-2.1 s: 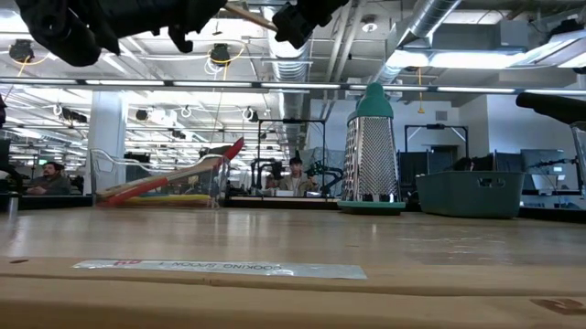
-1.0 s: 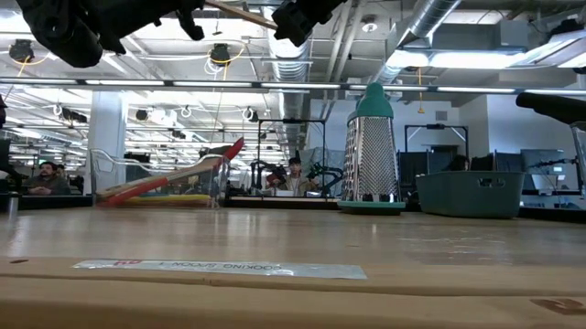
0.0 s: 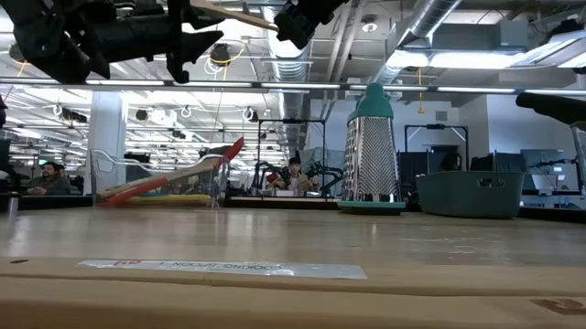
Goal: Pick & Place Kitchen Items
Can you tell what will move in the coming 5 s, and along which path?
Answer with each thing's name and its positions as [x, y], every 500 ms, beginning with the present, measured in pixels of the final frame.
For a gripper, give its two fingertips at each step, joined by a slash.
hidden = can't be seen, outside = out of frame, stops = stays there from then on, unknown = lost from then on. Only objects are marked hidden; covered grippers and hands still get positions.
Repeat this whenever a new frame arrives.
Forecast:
wooden fork: [240, 16] [240, 15] [241, 10] [244, 9] [247, 14] [240, 29] [217, 58] [194, 87] [185, 117] [181, 145] [180, 166]
robot's left gripper: [222, 30]/[224, 18] [227, 17]/outside [228, 1]/outside outside outside [236, 8]/[236, 8] [234, 37]/[234, 37] [198, 83]/[198, 83] [188, 118]/[188, 118] [193, 144]/[193, 144] [196, 160]/[197, 161]
robot's right gripper: [279, 35]/[284, 29] [279, 36]/[284, 31] [280, 36]/[285, 31] [280, 37]/[285, 31] [283, 45]/[293, 33] [336, 64]/[343, 54] [346, 59]/[346, 59] [361, 61]/[361, 62] [353, 81]/[353, 81] [348, 98]/[349, 98] [349, 98]/[350, 98]

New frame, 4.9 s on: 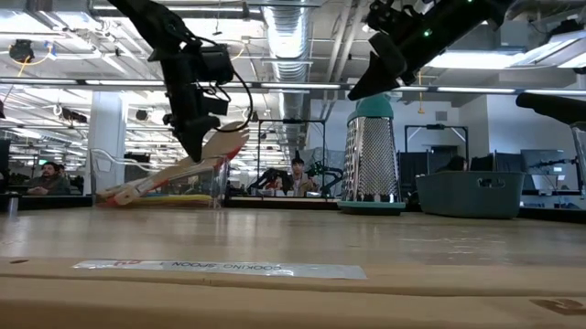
curved wooden spoon: [293, 307] [293, 307] [293, 307] [293, 307] [293, 307] [293, 307] [293, 307] [293, 307] [293, 307] [294, 303] [307, 293]
wooden cooking spoon with label: [293, 275] [293, 275] [293, 275] [293, 275] [293, 275] [293, 275] [293, 275] [293, 275] [293, 275] [298, 274] [332, 265]
robot's left gripper: [197, 160]/[198, 161] [190, 151]/[194, 155] [184, 70]/[190, 73] [193, 31]/[197, 29] [224, 19]/[224, 19] outside outside outside outside outside outside
robot's right gripper: [349, 97]/[349, 97] [352, 102]/[352, 102] [352, 102]/[352, 102] [352, 100]/[352, 100] [349, 70]/[349, 70] [366, 19]/[366, 19] [392, 65]/[392, 65] [375, 58]/[375, 58] [402, 33]/[402, 33] [427, 13]/[427, 13] [427, 14]/[427, 14]

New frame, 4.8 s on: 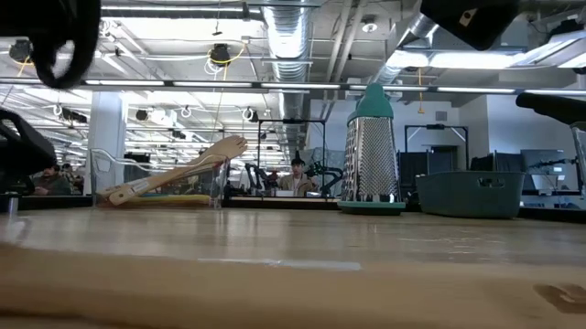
curved wooden spoon: [295, 298] [325, 285] [387, 264] [398, 258] [398, 257] [396, 254] [396, 254] [396, 254] [396, 254] [396, 253] [392, 246]
wooden cooking spoon with label: [307, 272] [371, 255] [413, 243] [419, 240] [419, 240] [419, 240] [422, 239] [436, 233] [450, 227] [426, 224] [426, 224]
robot's left gripper: outside [107, 290]/[107, 290] [248, 251]/[248, 251] [251, 226]/[251, 225] [334, 260]/[334, 260] [348, 230]/[348, 230] [344, 235]/[344, 235] [345, 233]/[346, 233] [346, 231]/[346, 231] [337, 239]/[338, 239] [338, 238]/[339, 238]
robot's right gripper: [426, 14]/[426, 14] [422, 15]/[422, 15] [423, 17]/[423, 17] [413, 23]/[413, 23] [403, 33]/[403, 33] outside outside [510, 272]/[510, 272] [429, 233]/[429, 233] [394, 217]/[394, 217] [402, 114]/[402, 114]

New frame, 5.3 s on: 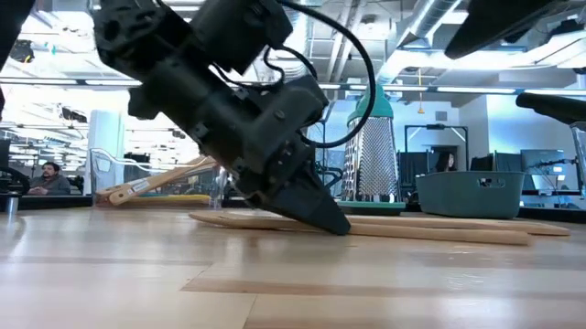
curved wooden spoon: [359, 228] [342, 225] stops
robot's left gripper: [347, 228]/[347, 228] [343, 151]/[343, 150] [247, 167]/[247, 167] [210, 177]/[210, 177] [196, 105]/[196, 105] [193, 103]/[193, 103] [195, 101]/[195, 101] [196, 99]/[196, 98] [198, 95]/[198, 95] [202, 93]/[202, 93] [184, 135]/[184, 135]
robot's right gripper: [443, 61]/[443, 61] [468, 62]/[468, 62] [449, 67]/[449, 67] [461, 56]/[461, 56] [425, 67]/[425, 67] [414, 74]/[414, 74] [408, 66]/[408, 66] [406, 66]/[406, 66] [406, 66]/[406, 66] [398, 69]/[398, 69] [392, 74]/[392, 74]

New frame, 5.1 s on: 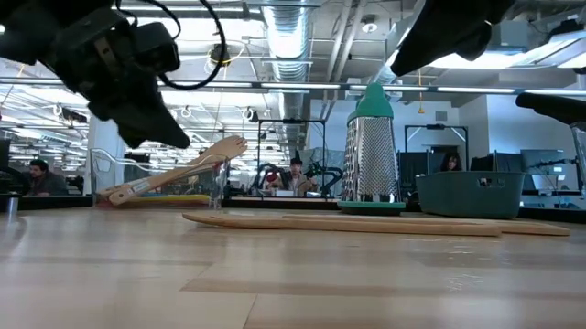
curved wooden spoon: [342, 225] [342, 225] [342, 225] [342, 225] [342, 225] [341, 224] [339, 219] [337, 215] [336, 212] stops
robot's left gripper: [188, 142]/[188, 142] [209, 182]/[209, 182] [207, 181]/[207, 181] [192, 204]/[192, 204] [218, 179]/[218, 179] [210, 220]/[210, 220] [207, 224]/[207, 224] stops
robot's right gripper: [392, 74]/[392, 74] [392, 74]/[392, 74] [392, 75]/[392, 75] [392, 75]/[392, 75] [388, 77]/[388, 77] [388, 79]/[388, 79] [409, 91]/[409, 92] [427, 138]/[420, 140] [440, 194]/[431, 193] [439, 214]/[431, 214] [436, 240]/[430, 237]

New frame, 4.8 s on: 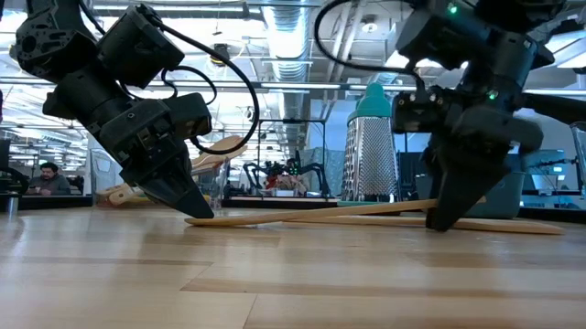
curved wooden spoon: [336, 212] [342, 206] [344, 204] [327, 175] [316, 121] [317, 59] [324, 21] [324, 16] [327, 13] stops
robot's left gripper: [205, 226]/[205, 226] [208, 225]/[208, 224] [234, 118]/[233, 118] outside [202, 23]/[202, 23] [160, 81]/[160, 81] [168, 86]/[168, 85] [182, 36]/[181, 36] [203, 45]/[202, 43] [254, 17]/outside outside
robot's right gripper: [436, 233]/[429, 231] [434, 221]/[431, 221] [433, 220]/[430, 220] [423, 208]/[419, 209] [377, 158]/[377, 156] [377, 89]/[379, 89] [376, 62]/[379, 62] [364, 62]/[369, 62] [358, 52]/[363, 52] [369, 52]/[375, 50] [372, 59]/[377, 56]

